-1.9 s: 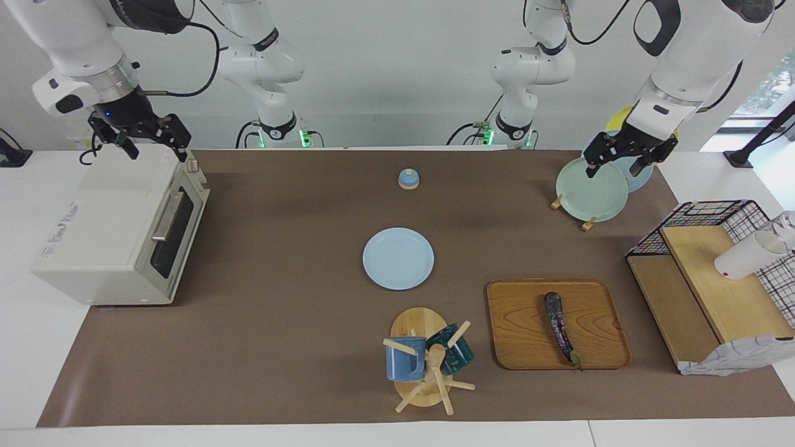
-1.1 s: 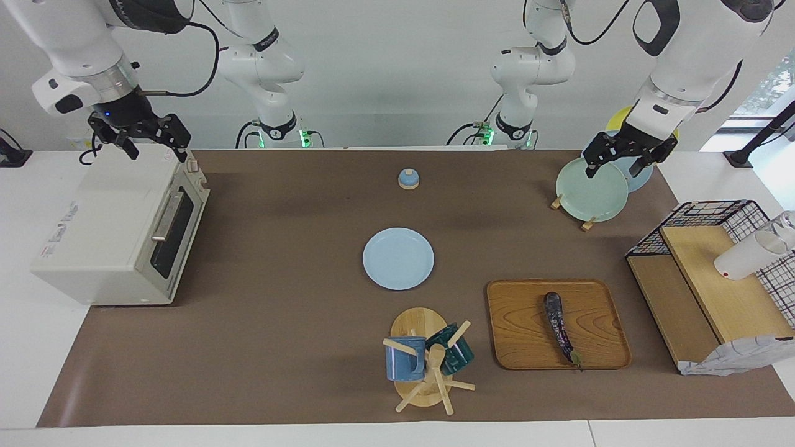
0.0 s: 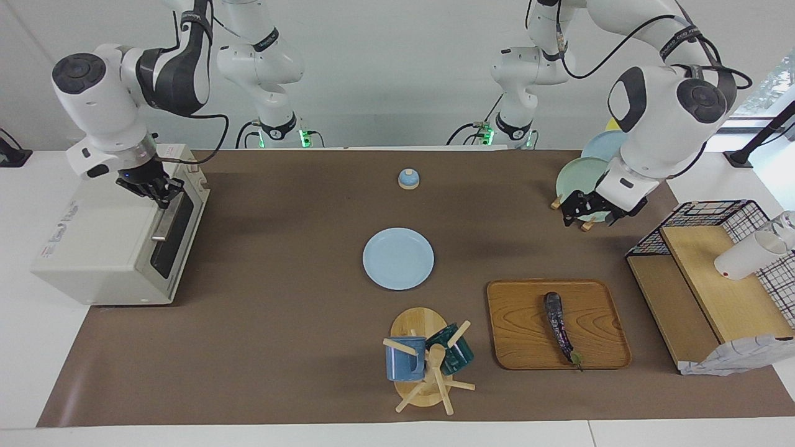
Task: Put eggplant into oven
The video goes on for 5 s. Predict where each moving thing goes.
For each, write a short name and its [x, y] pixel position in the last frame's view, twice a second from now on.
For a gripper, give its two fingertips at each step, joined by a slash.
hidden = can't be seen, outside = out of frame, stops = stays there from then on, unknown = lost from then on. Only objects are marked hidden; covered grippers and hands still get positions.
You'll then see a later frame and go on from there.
purple eggplant: [560, 327] [560, 327] [560, 327] [560, 327] [560, 327] [560, 327] [560, 327] [530, 305] [444, 248] [408, 253] [401, 263]
oven door with glass window: [174, 232] [174, 232] [176, 233] [195, 240] [202, 244] [210, 248] stops
robot's left gripper: [569, 223]/[607, 222] [552, 261]/[589, 263] [544, 284]/[581, 289] [541, 297]/[578, 303] [539, 306]/[575, 312] [538, 307]/[570, 312] [545, 309]/[560, 311] [522, 259]/[538, 261] [419, 225]/[434, 226] [390, 240]/[404, 241] [385, 244]/[405, 246]
robot's right gripper: [164, 205]/[165, 205] [167, 212]/[167, 212] [178, 215]/[178, 215] [222, 234]/[223, 235] [242, 250]/[242, 250] [249, 260]/[250, 260] [268, 268]/[269, 268] [254, 260]/[265, 261] [243, 255]/[264, 255] [242, 254]/[269, 254] [248, 255]/[274, 255]

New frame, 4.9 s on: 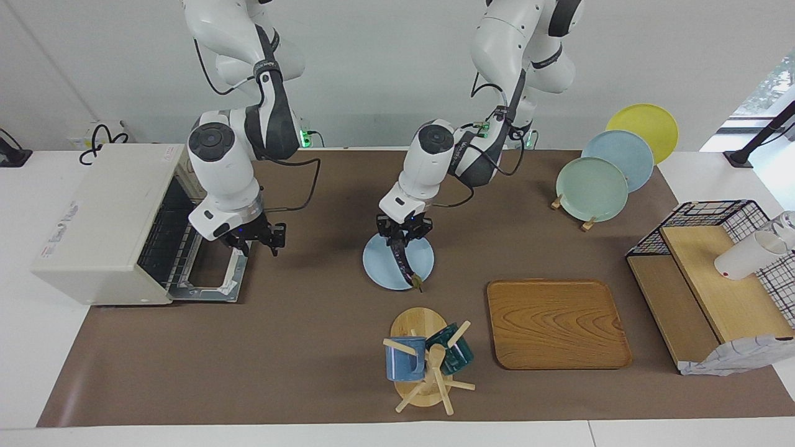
purple eggplant: [404, 262] [390, 265] [384, 267] [384, 267] [384, 267] [381, 265] [340, 262] [243, 253] [192, 235] [161, 231] [152, 233]
light blue plate: [397, 258] [397, 258] [397, 258] [397, 258] [397, 258] [395, 257] [354, 253] [260, 245] [211, 229] [179, 224] [168, 227]
robot's left gripper: [388, 245]/[403, 246] [403, 244]/[437, 246] [509, 246]/[545, 250] [562, 240]/[599, 243] [586, 201]/[627, 203] [596, 175]/[638, 176] [593, 175]/[633, 175] [601, 169]/[643, 169] [603, 167]/[645, 166] [607, 167]/[647, 166] [613, 170]/[654, 167]
robot's right gripper: [248, 254]/[274, 254] [269, 254]/[295, 254] [334, 247]/[362, 247] [429, 260]/[456, 260] [428, 262]/[449, 263] [426, 259]/[433, 260] [396, 254]/[396, 254] [295, 258]/[295, 258] [243, 230]/[244, 230] [211, 228]/[212, 228] [199, 231]/[203, 232]

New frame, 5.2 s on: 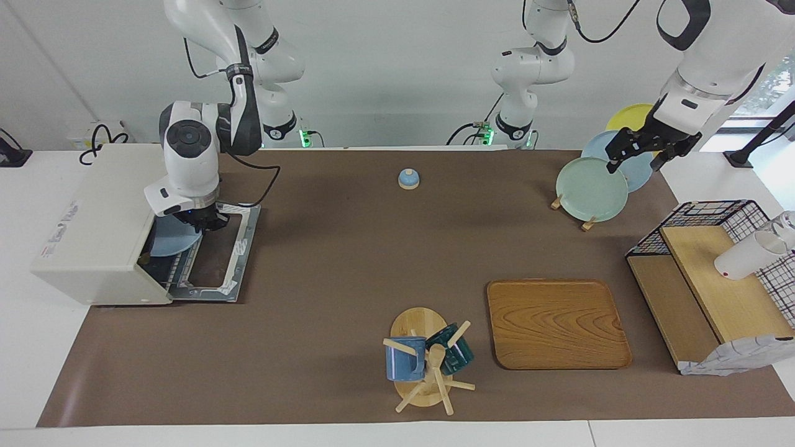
purple eggplant: [152, 233] [176, 231] [196, 229] [206, 228] hidden hidden hidden hidden hidden hidden hidden
oven door with glass window: [215, 251] [215, 251] [215, 251] [215, 250] [203, 244] [180, 235] [175, 233] stops
robot's right gripper: [196, 231]/[206, 234] [221, 242]/[222, 242] [273, 264]/[273, 264] [259, 256]/[260, 256] [246, 245]/[247, 245] [186, 221]/[186, 221] [177, 217]/[177, 218] [162, 207]/[180, 209] [152, 179]/[195, 182] [135, 154]/[180, 157] [136, 160]/[180, 163]

